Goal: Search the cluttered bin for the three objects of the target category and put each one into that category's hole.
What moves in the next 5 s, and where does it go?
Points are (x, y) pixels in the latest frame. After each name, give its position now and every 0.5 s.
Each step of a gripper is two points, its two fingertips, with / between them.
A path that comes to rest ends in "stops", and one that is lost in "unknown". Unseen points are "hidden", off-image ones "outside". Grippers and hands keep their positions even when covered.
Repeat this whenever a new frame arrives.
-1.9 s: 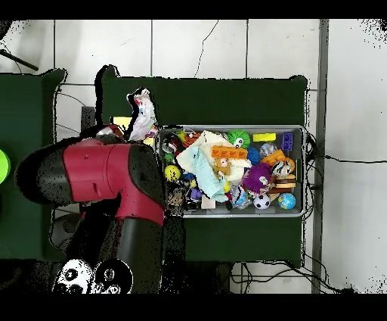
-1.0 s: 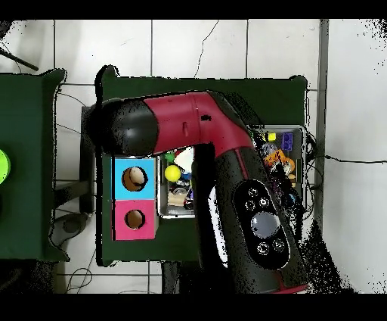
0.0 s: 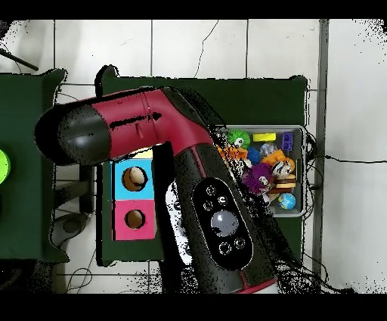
white cloth with colorful dots: hidden hidden hidden (82, 115) (83, 104) (90, 96) (101, 80) (111, 74) (121, 73) (123, 67) (119, 57)
gripper: (108, 129)/(108, 129) (108, 127)/(108, 127) (105, 119)/(105, 119) (103, 108)/(103, 108) (104, 95)/(104, 95) (111, 85)/(111, 85) (117, 72)/(117, 72) (124, 66)/(124, 66) (133, 64)/(133, 64) (133, 59)/(133, 59) (127, 46)/(127, 46)

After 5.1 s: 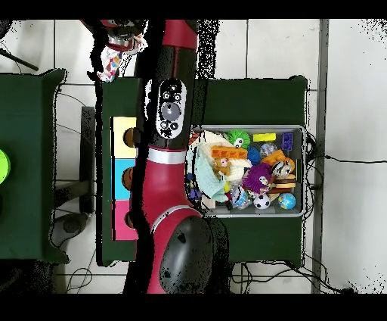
white cloth with colorful dots: (118, 55) (114, 48) (110, 43) (107, 40) (106, 35) (105, 29) (111, 26) (115, 23) (113, 21) (115, 21) (117, 20)
gripper: (126, 41)/(126, 41) (120, 31)/(120, 31) (117, 26)/(117, 26) (115, 22)/(115, 22) (118, 12)/(118, 12) (117, 1)/(117, 1) outside outside outside outside outside

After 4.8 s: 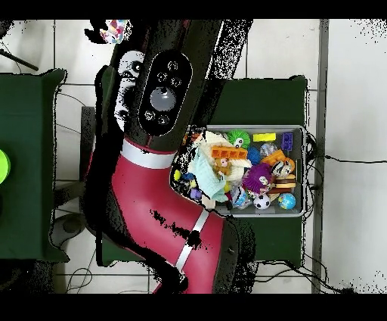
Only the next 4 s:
white cloth with colorful dots: (117, 21) (116, 20) (117, 20) (116, 21) (115, 21) (113, 20) (104, 20) (81, 32) (57, 48)
gripper: outside outside outside outside outside outside outside outside (71, 28)/(71, 28)

